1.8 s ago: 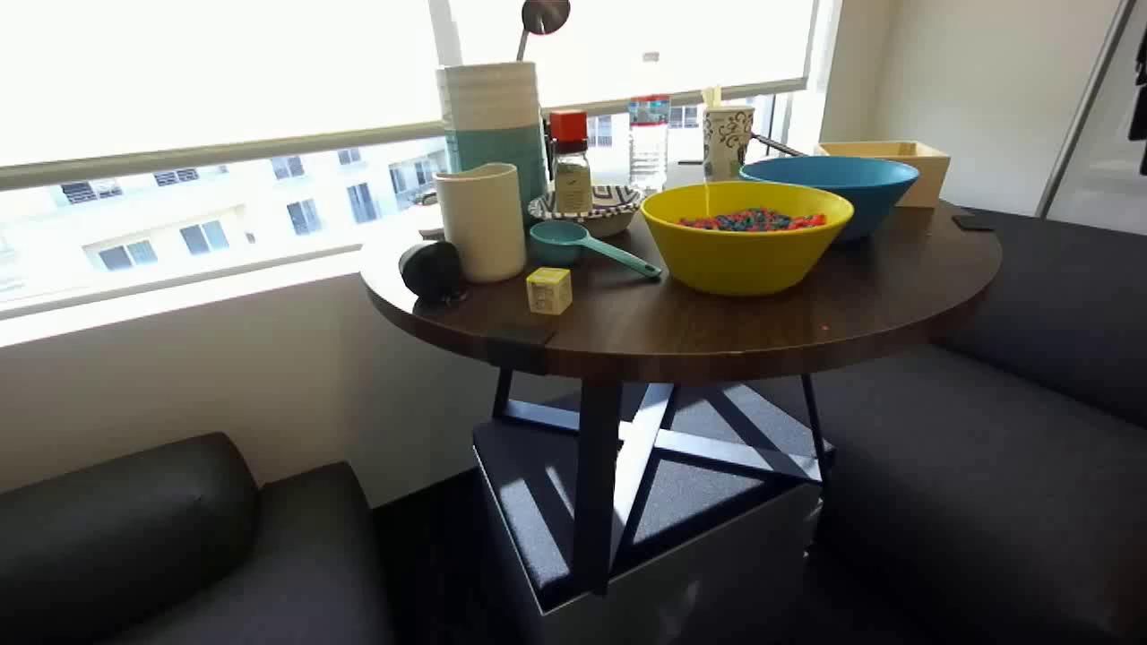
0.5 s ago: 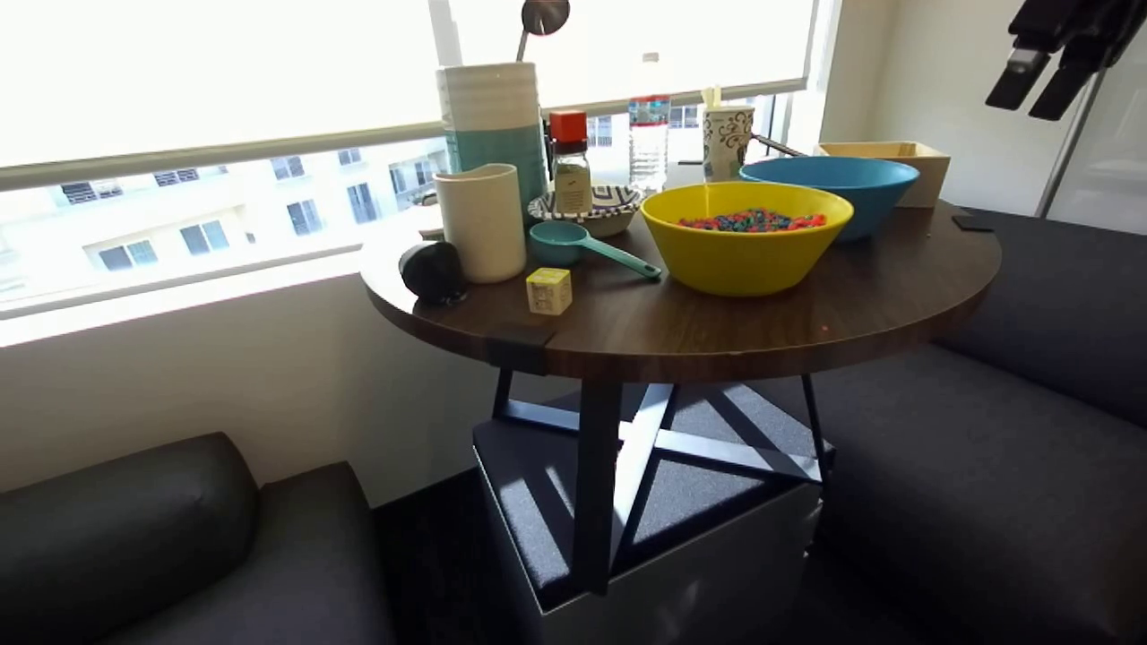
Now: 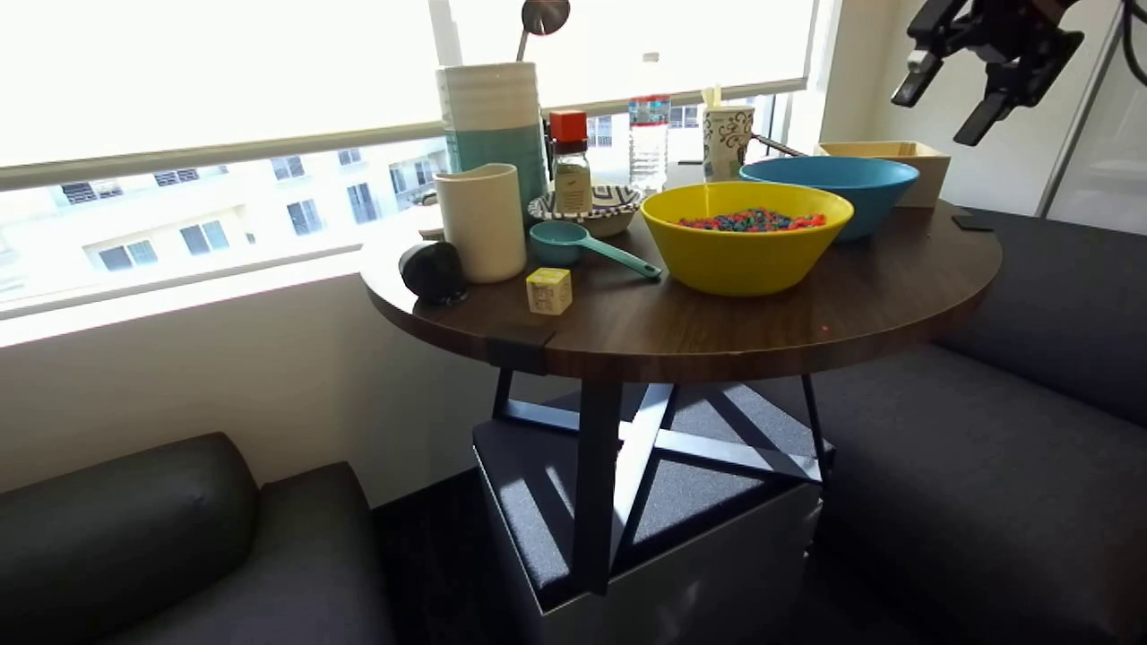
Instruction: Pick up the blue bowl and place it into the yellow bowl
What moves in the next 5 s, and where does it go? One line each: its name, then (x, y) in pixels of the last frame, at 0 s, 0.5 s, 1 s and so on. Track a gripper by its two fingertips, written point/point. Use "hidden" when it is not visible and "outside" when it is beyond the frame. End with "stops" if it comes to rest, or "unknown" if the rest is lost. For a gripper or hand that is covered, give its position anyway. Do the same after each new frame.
blue bowl: (830, 197) (830, 197) (830, 197) (830, 197) (830, 197) (824, 193) (816, 182) (815, 163) (812, 122) (790, 119) (769, 132)
gripper: (963, 145)/(904, 111) (929, 174)/(858, 141) (930, 191)/(856, 160) (915, 222)/(857, 201) (894, 222)/(876, 215) (882, 209)/(876, 207) (872, 201)/(866, 199) (866, 184)/(861, 181) (866, 142)/(861, 139) (854, 130)/(849, 126) (829, 146)/(823, 143)

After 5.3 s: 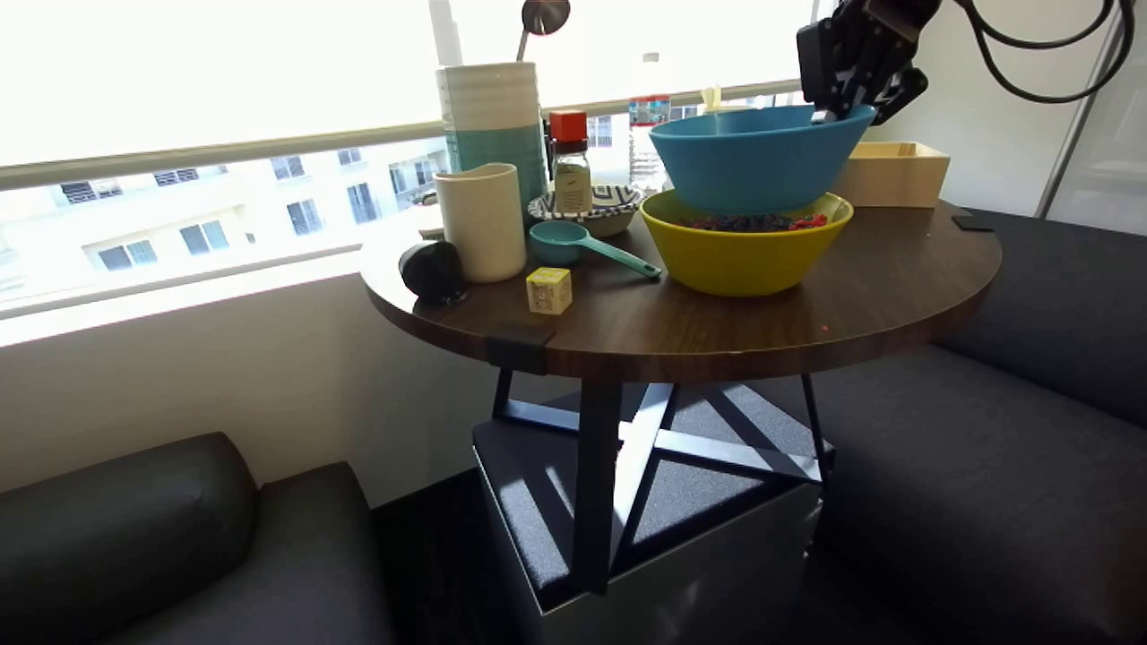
blue bowl: (762, 158) (758, 176) (753, 185) (748, 193) stops
gripper: (826, 167)/(820, 165) (823, 180)/(817, 178) (812, 185)/(806, 184) (809, 188)/(792, 183) (828, 170)/(774, 155) (824, 173)/(793, 165) (818, 177)/(814, 175) (818, 176)/(814, 175) (820, 180)/(815, 177) (846, 177)/(806, 159) (888, 108)/(821, 66)

